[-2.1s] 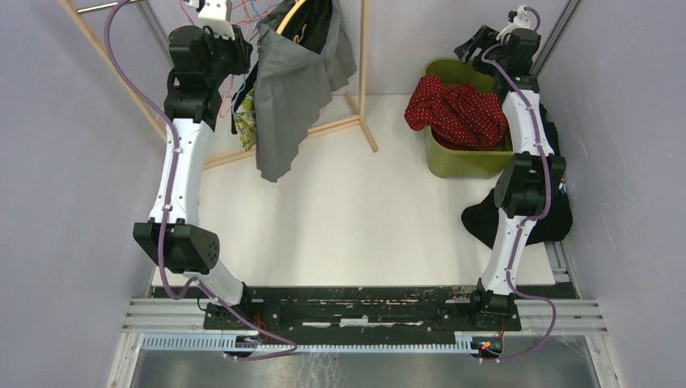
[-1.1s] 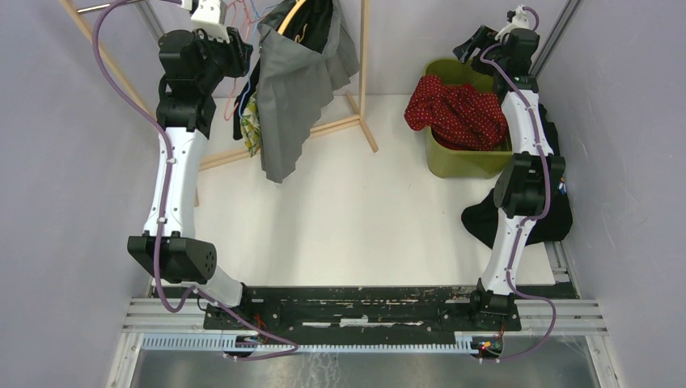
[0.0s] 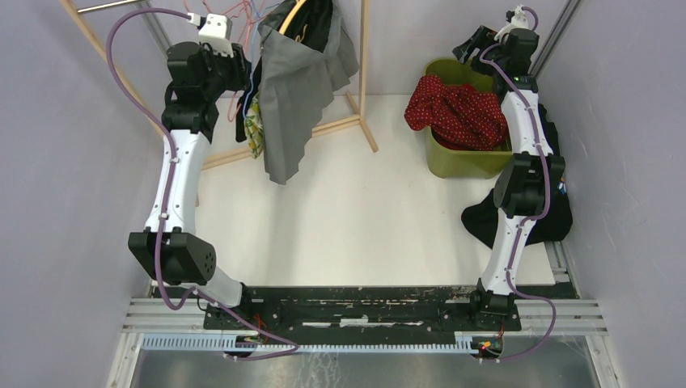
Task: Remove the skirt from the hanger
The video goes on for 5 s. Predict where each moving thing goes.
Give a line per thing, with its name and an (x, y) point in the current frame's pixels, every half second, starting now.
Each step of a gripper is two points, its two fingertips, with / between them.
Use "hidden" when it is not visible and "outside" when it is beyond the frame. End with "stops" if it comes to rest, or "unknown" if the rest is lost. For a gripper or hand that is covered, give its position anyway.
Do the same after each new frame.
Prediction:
black skirt: (249, 93) (254, 88) (248, 88) (245, 90) (246, 89) (249, 134) (253, 166) (253, 171) (255, 166) (258, 166) (262, 159)
yellow floral skirt: (258, 111) (265, 107) (256, 108) (259, 109) (261, 108) (268, 101) (278, 85) (273, 81) (276, 84) stops
pink wire hanger: (239, 62) (246, 58) (242, 57) (238, 61) (236, 68) (237, 109) (240, 134) (247, 139) (249, 134) (252, 132) (256, 126)
blue wire hanger: (256, 60) (259, 59) (254, 58) (255, 60) (258, 59) (264, 57) (273, 52) (272, 49) stops
grey pleated skirt: (303, 80) (304, 80) (300, 79) (302, 80) (303, 80) (307, 80) (315, 79) (319, 70) stops
robot's left gripper: (238, 63)/(251, 65) (252, 58)/(259, 59) (255, 56)/(255, 56) (248, 57)/(248, 57) (244, 54)/(244, 54) (246, 108)/(246, 108) (242, 146)/(242, 146) (246, 152)/(246, 152) (247, 140)/(247, 140) (250, 141)/(250, 141) (257, 123)/(257, 123)
robot's right gripper: (455, 51)/(472, 58) (455, 51)/(472, 58) (455, 52)/(472, 58) (451, 61)/(468, 67) (446, 74)/(463, 80) (390, 84)/(408, 83) (315, 147)/(331, 132) (268, 213)/(277, 190) (257, 219)/(269, 197) (259, 212)/(273, 190) (279, 236)/(287, 210)

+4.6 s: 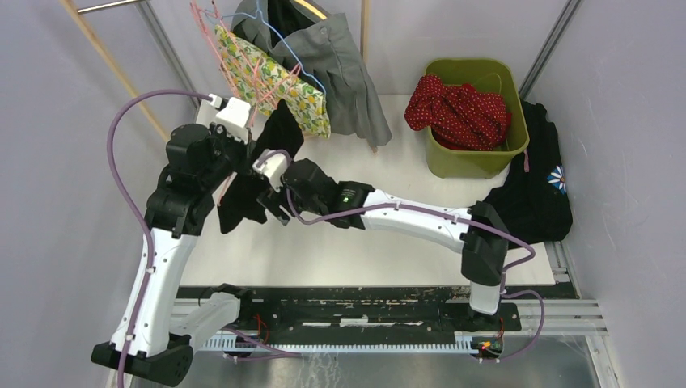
black skirt: (259, 168) (263, 156) (266, 144) (267, 137) (269, 140) (271, 142) (276, 141) (279, 137) (295, 127) (347, 103) (420, 90)
pink wire hanger: (254, 133) (256, 124) (258, 115) (260, 114) (263, 113) (267, 113) stops
robot's left gripper: (253, 140)/(253, 140) (256, 119)/(256, 119) (261, 117)/(261, 117) (263, 117)/(263, 117) (266, 118)/(266, 118) (266, 119)/(266, 119) stops
robot's right gripper: (268, 211)/(282, 189) (280, 224)/(289, 198) (270, 209)/(279, 183) (249, 212)/(258, 187) (270, 171)/(281, 156) (284, 179)/(284, 179) (270, 200)/(282, 174) (260, 196)/(271, 173) (305, 160)/(305, 160) (408, 69)/(408, 69) (499, 22)/(499, 22)

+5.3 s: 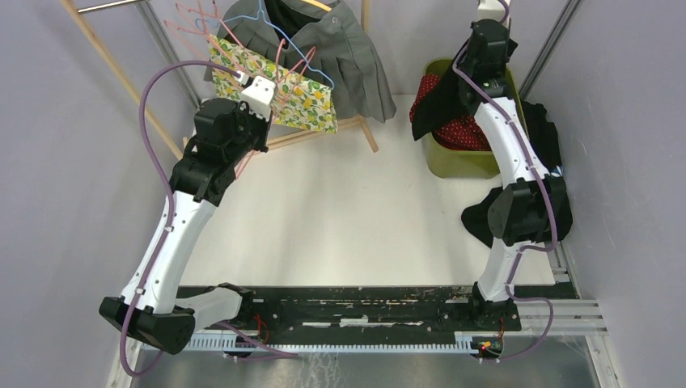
black skirt: (459, 89) (483, 97) (471, 102) (465, 105) stops
pink wire hanger: (269, 114) (267, 114) (266, 113) (246, 122) (213, 150) (219, 158) (211, 161) (174, 130) (200, 71) (178, 58) (182, 57)
grey pleated skirt: (313, 60) (317, 62) (317, 62) (320, 67) (320, 71) (316, 77) (316, 77) (319, 75) stops
robot's left gripper: (268, 121)/(268, 121) (265, 121)/(265, 121) (264, 121)/(264, 121) (245, 129)/(245, 129) (211, 166)/(211, 166) (214, 180)/(214, 180) (213, 168)/(213, 168) (174, 146)/(174, 146) (203, 105)/(203, 105) (181, 93)/(181, 93) (183, 80)/(183, 80)
robot's right gripper: (505, 34)/(505, 34) (567, 54)/(567, 54) (500, 67)/(500, 67) (450, 104)/(450, 104) (438, 97)/(452, 103) (433, 90)/(451, 95) (426, 88)/(445, 93) (425, 88)/(445, 93) (426, 86)/(444, 92) (435, 85)/(452, 92) (437, 86)/(454, 92)

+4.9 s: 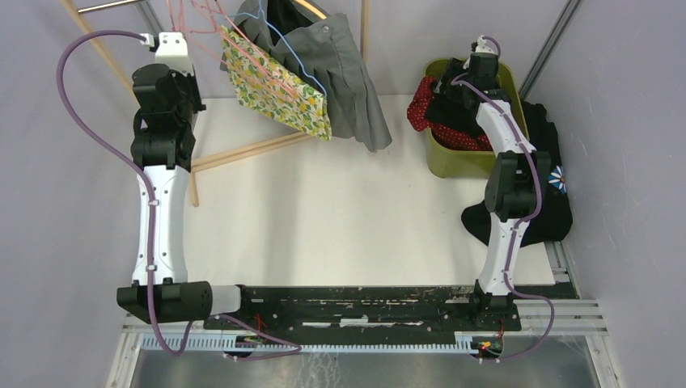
pink wire hanger: (182, 56) (183, 62) (184, 69) (191, 69) (187, 72) (198, 68) (191, 61) (185, 52) (184, 45) stops
robot's left gripper: (186, 85)/(186, 85) (183, 75)/(183, 75) (186, 78)/(186, 78) (179, 82)/(195, 80) (162, 82)/(196, 79) (185, 59)/(214, 61) (249, 28)/(269, 30) (258, 35)/(277, 35) (273, 38)/(290, 37) (272, 34)/(286, 32) (273, 41)/(279, 41)
robot's right gripper: (436, 86)/(453, 93) (438, 86)/(455, 92) (439, 85)/(456, 92) (442, 85)/(459, 92) (441, 89)/(457, 95) (439, 90)/(458, 96) (449, 93)/(469, 99) (447, 74)/(469, 78) (441, 64)/(462, 66) stops

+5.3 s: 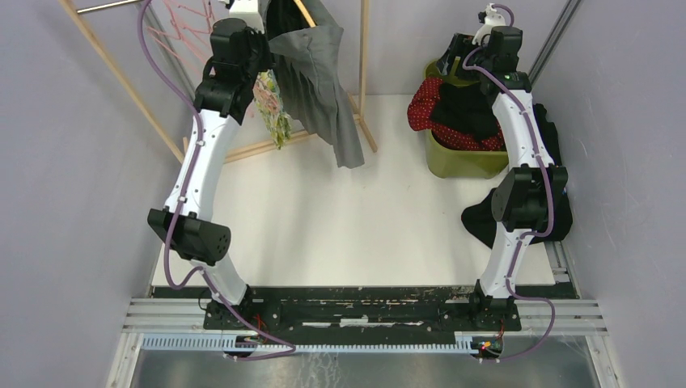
yellow floral skirt: (272, 94) (286, 102) (276, 99) (279, 94) (271, 90) (270, 95) (267, 108) (261, 122) stops
pink wire hanger: (180, 45) (186, 54) (187, 62) (187, 70) (171, 67) (168, 68) (173, 69) (178, 70) (184, 70) (186, 67) (187, 63)
blue wire hanger: (264, 54) (268, 56) (264, 54) (265, 51) (259, 51) (256, 60) (251, 77) (243, 95) (243, 96) stops
robot's left gripper: (260, 46)/(266, 46) (256, 36)/(271, 37) (269, 38)/(269, 38) (271, 30)/(271, 30) (263, 29)/(263, 29) (256, 20)/(256, 20) (249, 62)/(249, 62) (249, 80)/(249, 80) (247, 79)/(247, 79) (249, 79)/(249, 79) (251, 83)/(251, 83)
robot's right gripper: (438, 63)/(459, 66) (438, 62)/(459, 65) (438, 62)/(458, 65) (438, 62)/(459, 65) (437, 66)/(457, 68) (436, 69)/(455, 72) (404, 83)/(421, 83) (291, 165)/(304, 146) (280, 193)/(290, 173) (260, 190)/(272, 170) (278, 166)/(278, 166)

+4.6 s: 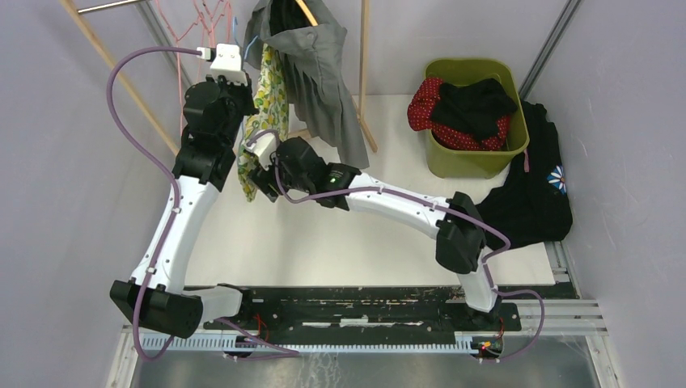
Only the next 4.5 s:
yellow floral skirt: (264, 124) (266, 122) (312, 120) (457, 118) (486, 95) (466, 81) (449, 82) stops
blue wire hanger: (244, 96) (247, 102) (253, 104) (255, 101) (257, 101) (258, 99) (255, 82) (250, 65) (244, 54) (238, 45)
robot's left gripper: (249, 79)/(249, 79) (252, 86)/(252, 86) (255, 89)/(255, 89) (257, 88)/(257, 88) (259, 90)/(259, 90) (257, 88)/(257, 88) (255, 74)/(255, 74) (239, 57)/(239, 57) (235, 31)/(235, 31) (226, 33)/(226, 33)
robot's right gripper: (258, 184)/(271, 165) (286, 162)/(286, 162) (362, 104)/(362, 104) (507, 27)/(507, 27) (518, 3)/(518, 3) outside (467, 101)/(468, 101) (462, 91)/(475, 95) (459, 86)/(473, 92) (458, 81)/(472, 86)

